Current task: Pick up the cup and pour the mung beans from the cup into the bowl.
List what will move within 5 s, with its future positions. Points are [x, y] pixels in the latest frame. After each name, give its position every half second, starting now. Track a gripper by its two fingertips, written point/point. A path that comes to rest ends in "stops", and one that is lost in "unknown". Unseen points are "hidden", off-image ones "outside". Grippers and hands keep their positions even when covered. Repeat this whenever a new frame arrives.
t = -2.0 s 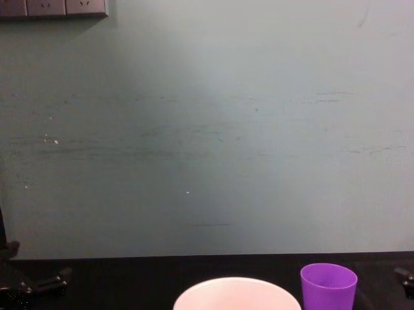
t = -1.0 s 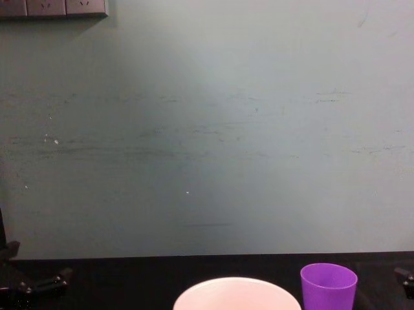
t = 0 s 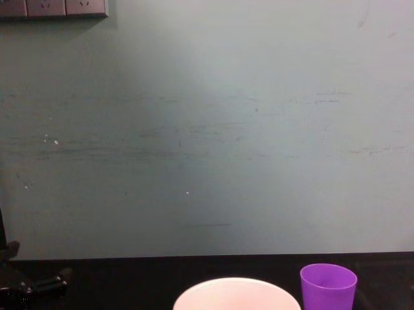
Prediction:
purple plastic cup: [328, 300] [328, 300] [328, 300] [323, 298] [324, 297] [324, 297] [323, 296] [323, 296] [327, 273] [335, 232] [343, 191]
right gripper: outside outside [334, 305]/[378, 284] [308, 303]/[353, 283] [304, 294]/[349, 273] [303, 292]/[345, 271] [305, 289]/[344, 273] [307, 289]/[340, 275] [312, 258]/[346, 251] [320, 214]/[351, 208] [327, 170]/[356, 166]

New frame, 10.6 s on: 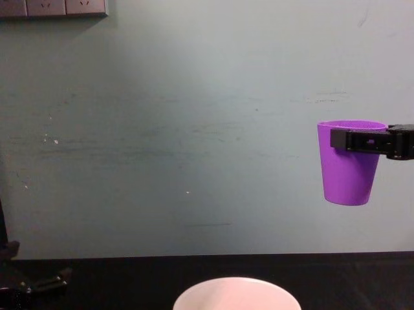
purple plastic cup: [349, 162] [349, 162] [349, 162] [349, 162] [330, 183] [311, 205] [294, 223] [289, 228] [289, 234] [293, 241] [291, 244]
right gripper: [334, 138]/[362, 134] [334, 138]/[362, 134] [334, 138]/[362, 134] [334, 138]/[362, 134] [312, 168]/[340, 154] [290, 199]/[319, 173] [273, 226]/[300, 191] [274, 243]/[290, 201] [275, 258]/[284, 209] [278, 267]/[280, 215] [282, 272]/[275, 219]

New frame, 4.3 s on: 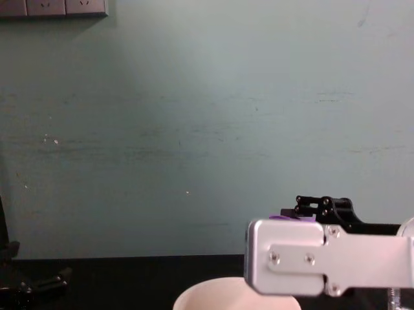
purple plastic cup: [293, 239] [292, 244] [290, 245] [289, 246] [290, 243] [290, 239] [291, 236] [293, 234] [308, 236] [332, 242] [356, 248]
mung beans: hidden [294, 254] [287, 259] [280, 265] [276, 269] [272, 272] [268, 274] hidden hidden hidden hidden
right gripper: [277, 265]/[283, 213] [281, 271]/[277, 219] [284, 274]/[272, 221] [285, 278]/[268, 225] [285, 277]/[265, 224] [286, 275]/[263, 224] [287, 274]/[261, 224] [289, 273]/[262, 225] [302, 266]/[288, 224] [320, 255]/[331, 221] [339, 243]/[373, 218]

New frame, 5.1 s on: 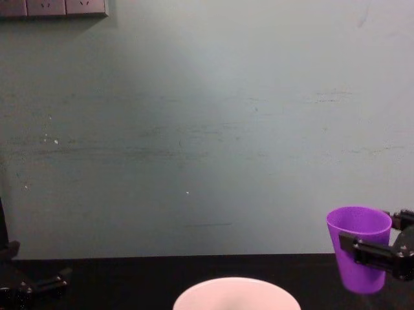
purple plastic cup: [360, 249] [346, 268] [334, 279] [329, 285] [329, 290] [332, 292] [330, 298] stops
right gripper: [343, 241]/[382, 218] [330, 256]/[365, 243] [318, 266]/[352, 257] [313, 272]/[347, 263] [313, 278]/[346, 269] [317, 280]/[350, 272] [313, 283]/[356, 269] [312, 283]/[358, 268] [316, 234]/[365, 222] [378, 214]/[413, 208] [413, 217]/[413, 211]

